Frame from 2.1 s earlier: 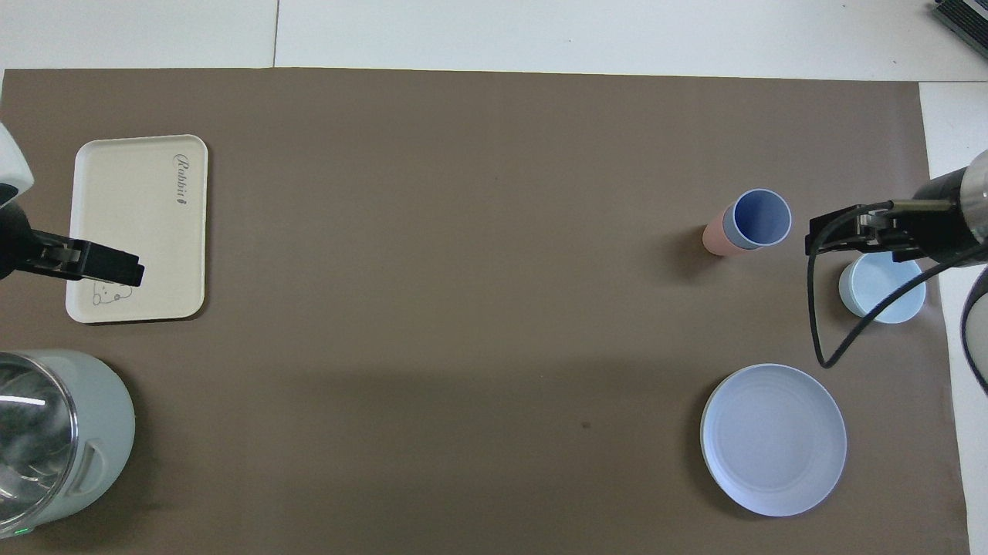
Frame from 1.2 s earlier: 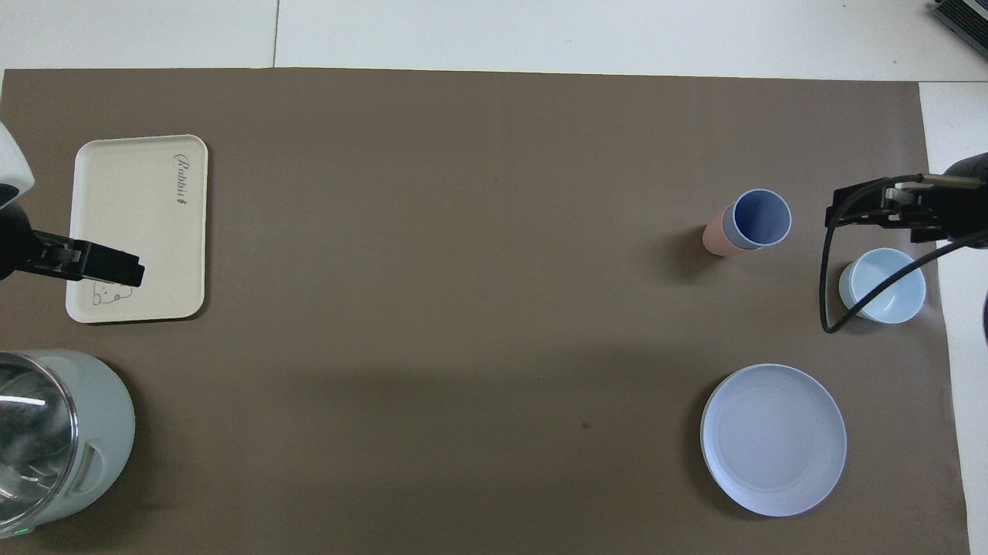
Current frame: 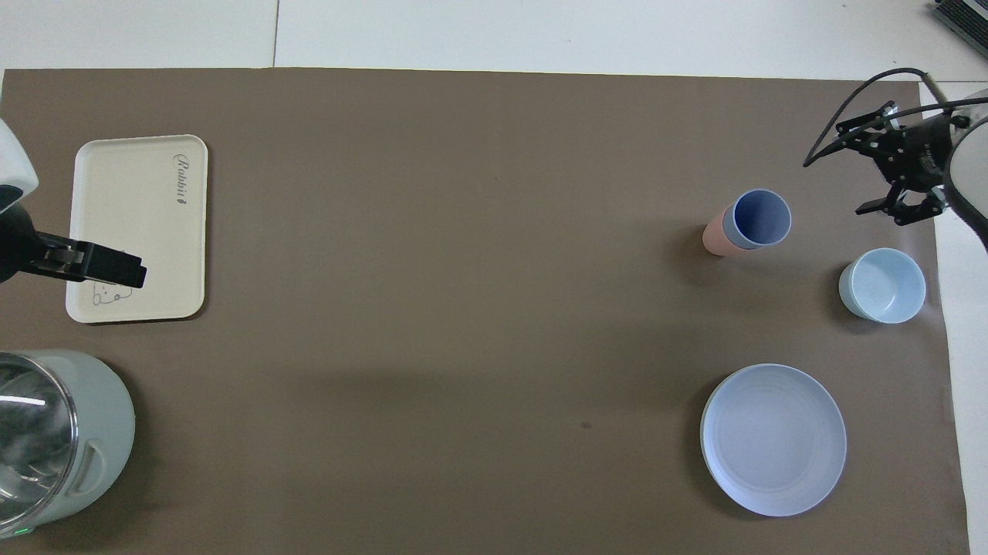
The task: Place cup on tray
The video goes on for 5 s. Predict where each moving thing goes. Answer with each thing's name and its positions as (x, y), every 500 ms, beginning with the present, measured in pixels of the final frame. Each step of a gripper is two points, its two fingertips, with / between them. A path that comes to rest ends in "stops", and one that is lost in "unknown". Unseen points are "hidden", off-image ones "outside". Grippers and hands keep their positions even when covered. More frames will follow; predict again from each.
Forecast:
blue cup: (750, 222) (750, 222) (750, 222) (750, 222) (730, 222) (668, 225) (552, 235) (508, 259) (496, 265) (496, 264) (450, 254)
pink cup: (738, 228) (738, 228) (738, 228) (738, 228) (720, 229) (660, 233) (554, 239) hidden hidden hidden hidden
robot's left gripper: (135, 275)/(51, 263) (136, 275)/(51, 263) (136, 275)/(51, 263) (136, 275)/(52, 263) (138, 276)/(54, 264) (155, 270)/(70, 262) (316, 235)/(237, 252) (457, 251)/(390, 280) (479, 249)/(427, 273) (475, 255)/(462, 263) (454, 259)/(450, 261)
robot's right gripper: (856, 206)/(822, 153) (808, 218)/(787, 165) (769, 241)/(749, 190) (743, 254)/(727, 203) (721, 254)/(709, 211) (660, 260)/(649, 213) (547, 274)/(541, 224) (511, 299)/(502, 248) stops

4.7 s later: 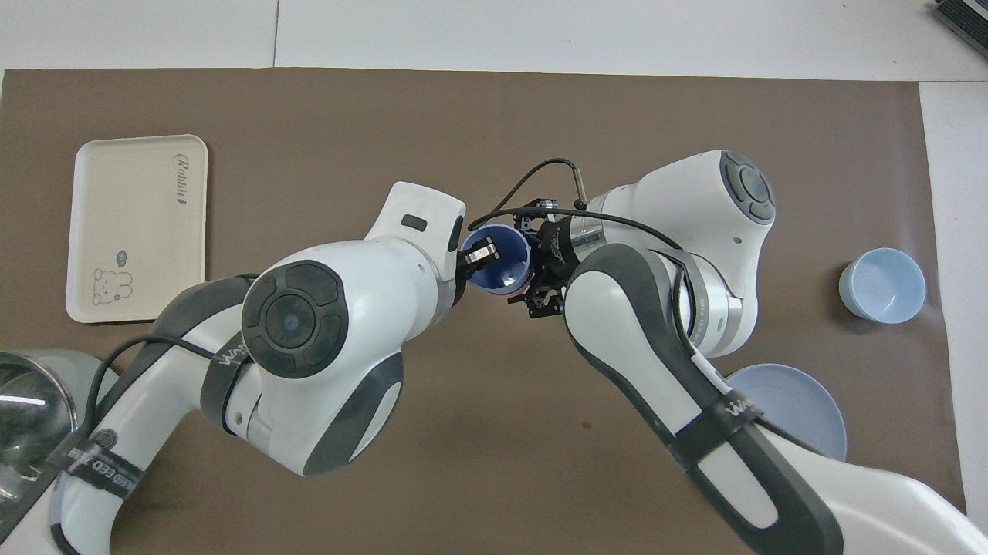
blue cup: (497, 261) (412, 249) (232, 216) (116, 210) (113, 226) stops
pink cup: hidden (500, 267) (562, 232) (669, 217) (756, 228) (771, 235) stops
robot's left gripper: (472, 259)/(466, 262) (391, 254)/(387, 256) (194, 219)/(190, 220) (67, 207)/(64, 209) (76, 223)/(74, 224) (89, 219)/(50, 224) (60, 237)/outside (145, 274)/(76, 262) (235, 297)/(164, 289) (169, 272)/(86, 259) (119, 252)/(36, 240)
robot's right gripper: (512, 296)/(504, 244) (510, 296)/(501, 245) (549, 267)/(546, 215) (667, 244)/(670, 195) (749, 253)/(756, 208) (759, 260)/(765, 217) (780, 265)/(785, 212) (847, 281)/(818, 236) (869, 257)/(816, 240) (829, 248)/(767, 243) (826, 237)/(755, 238)

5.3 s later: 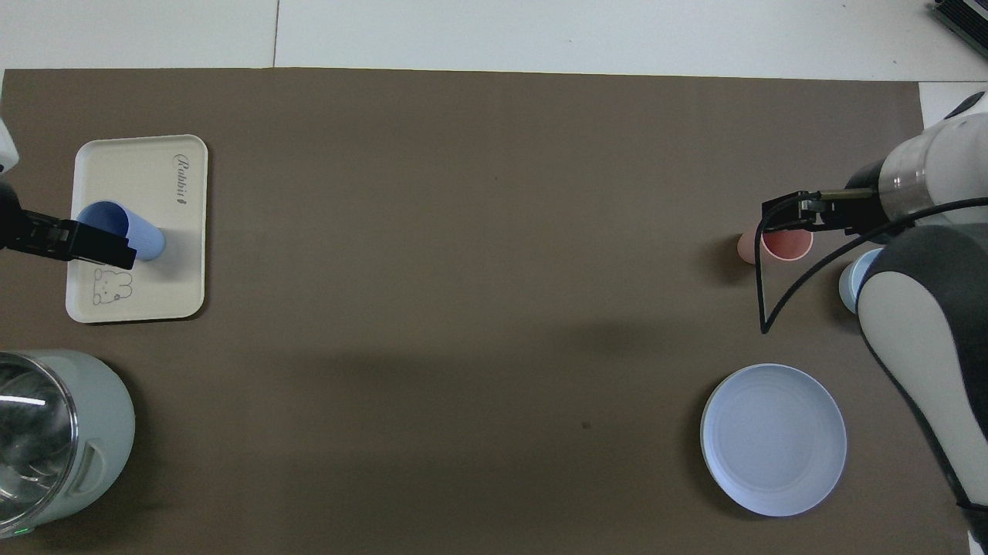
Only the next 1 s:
robot's right gripper: (845, 225)/(769, 223) (882, 245)/(799, 235) (922, 265)/(840, 247)

